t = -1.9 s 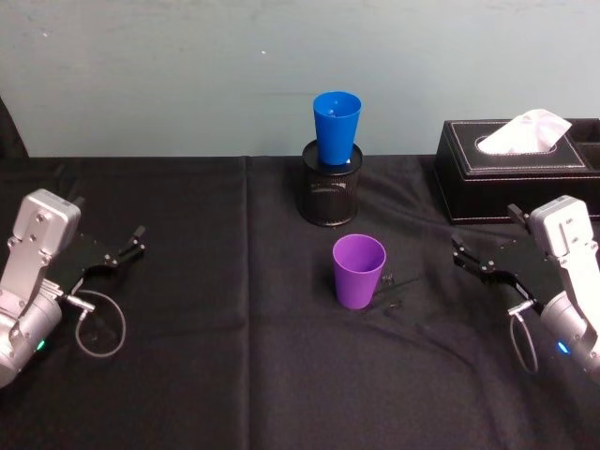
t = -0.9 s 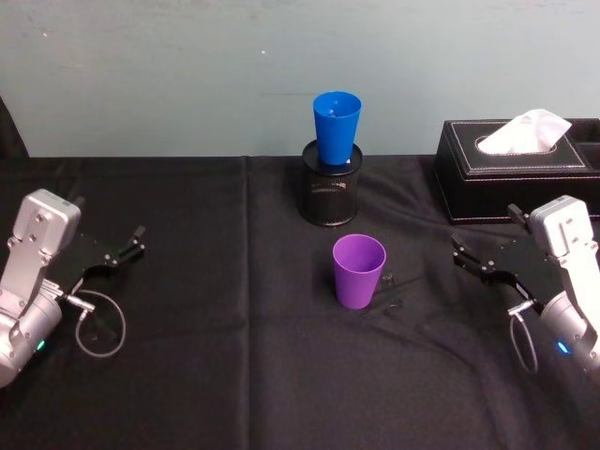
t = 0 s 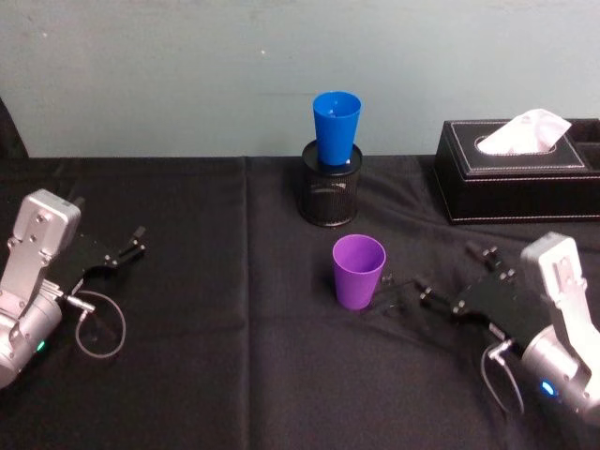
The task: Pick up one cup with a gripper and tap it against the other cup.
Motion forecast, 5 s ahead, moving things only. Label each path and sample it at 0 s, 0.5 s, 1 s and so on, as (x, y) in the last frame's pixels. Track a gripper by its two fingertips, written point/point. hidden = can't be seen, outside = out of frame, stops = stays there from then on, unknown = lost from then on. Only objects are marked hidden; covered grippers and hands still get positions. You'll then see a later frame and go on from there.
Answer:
purple cup: (358, 270) (358, 270) (357, 269) (356, 263) (360, 234) (366, 217) stops
robot's right gripper: (419, 280)/(467, 248) (370, 292)/(413, 260) (337, 275)/(380, 245) (326, 262)/(359, 240) (333, 218)/(368, 197) (337, 208)/(372, 187) stops

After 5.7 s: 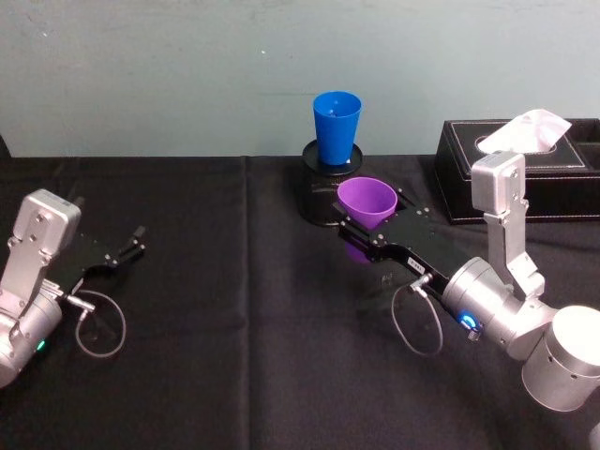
purple cup: (366, 217) (366, 217) (366, 217) (362, 205) (355, 184) (348, 163) (346, 157) (345, 151) stops
robot's right gripper: (337, 208)/(372, 188) (337, 208)/(372, 188) (337, 208)/(372, 188) (333, 201)/(368, 181) (317, 170)/(351, 151) (321, 151)/(356, 137) (321, 142)/(356, 130) stops

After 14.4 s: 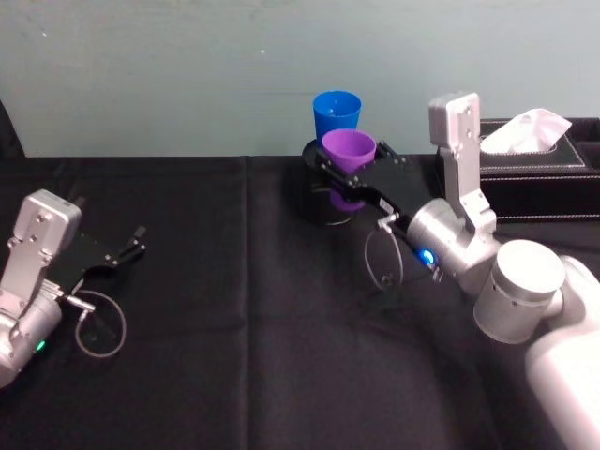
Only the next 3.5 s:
purple cup: (349, 167) (359, 205) (358, 248) (354, 271) (356, 274) stops
robot's right gripper: (321, 155)/(357, 141) (334, 185)/(371, 170) (331, 242)/(367, 227) (324, 262)/(364, 245) (334, 237)/(385, 216) (402, 207)/(458, 184) (426, 211)/(483, 188) (425, 210)/(482, 187)

